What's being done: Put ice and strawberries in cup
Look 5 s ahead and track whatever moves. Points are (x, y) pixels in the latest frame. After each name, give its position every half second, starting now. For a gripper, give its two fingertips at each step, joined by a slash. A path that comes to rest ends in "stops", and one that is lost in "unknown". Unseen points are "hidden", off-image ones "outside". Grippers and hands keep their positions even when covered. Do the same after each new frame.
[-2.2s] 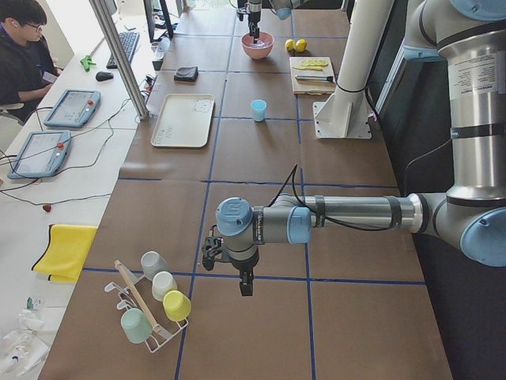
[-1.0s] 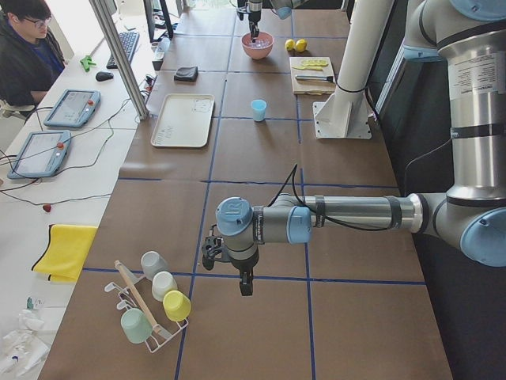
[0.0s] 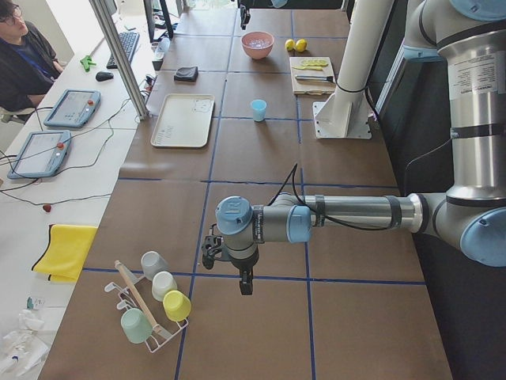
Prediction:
clear ice cube: (244, 28) (245, 49) (246, 70) (250, 81) (254, 92) (258, 103) (258, 104) hidden hidden hidden hidden
robot's right gripper: (243, 28)/(242, 26) (238, 44)/(237, 42) (246, 70)/(246, 68) (254, 92)/(254, 89) (256, 102)/(256, 98) (257, 102)/(256, 99) (257, 104)/(257, 94) (253, 100)/(252, 89) (237, 70)/(236, 60) (234, 40)/(230, 32) (244, 16)/(239, 9)

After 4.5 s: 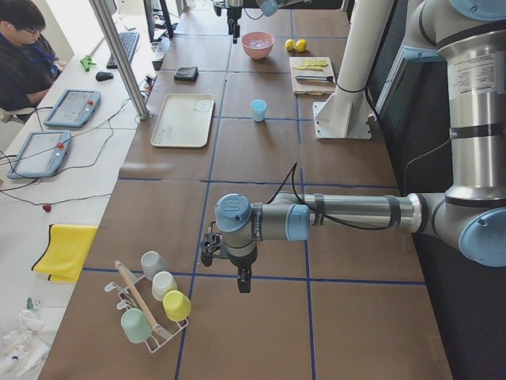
robot's left gripper: (248, 287)/(249, 259) (247, 287)/(249, 259) (245, 285)/(247, 257) (229, 270)/(234, 243) (222, 260)/(229, 234) (219, 233)/(229, 212) (227, 226)/(232, 206) (240, 228)/(244, 209) (247, 229)/(250, 210) stops
robot's right gripper: (234, 38)/(230, 30) (246, 15)/(240, 8) (260, 5)/outside stops

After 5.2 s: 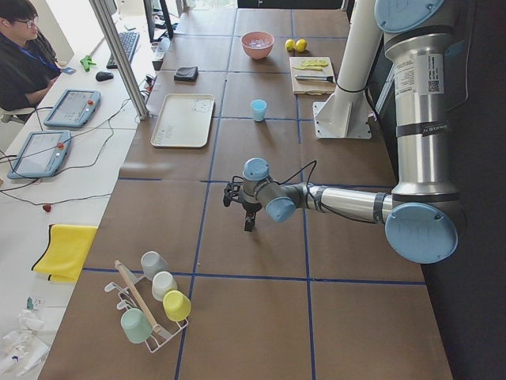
red strawberry: (250, 223) hidden hidden hidden (254, 215) (255, 203) (254, 177) (254, 145) (270, 119) (267, 114) (264, 110)
robot's left gripper: (250, 230)/(254, 211) (250, 231)/(254, 212) (250, 231)/(254, 214) (251, 226)/(252, 220) (253, 221)/(255, 215) (256, 201)/(257, 195) (259, 174)/(260, 168) (253, 140)/(254, 134) (269, 121)/(270, 116) (269, 115)/(269, 111) (263, 110)/(263, 106)

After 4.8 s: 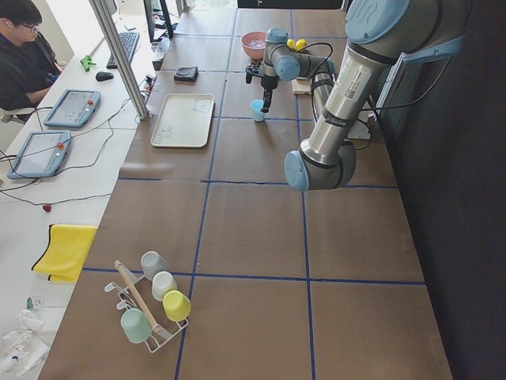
red strawberry: (265, 111) (263, 108) (261, 105) (259, 101) (259, 104) (259, 107) hidden hidden hidden hidden (259, 108)
robot's left gripper: (265, 112)/(265, 108) (261, 107)/(261, 103) (262, 103)/(262, 99) (260, 102)/(260, 99) (261, 103)/(261, 95) (261, 103)/(261, 92) (259, 111)/(261, 100) (238, 132)/(245, 119) (221, 166)/(231, 149) (223, 207)/(233, 187) (232, 246)/(240, 221)

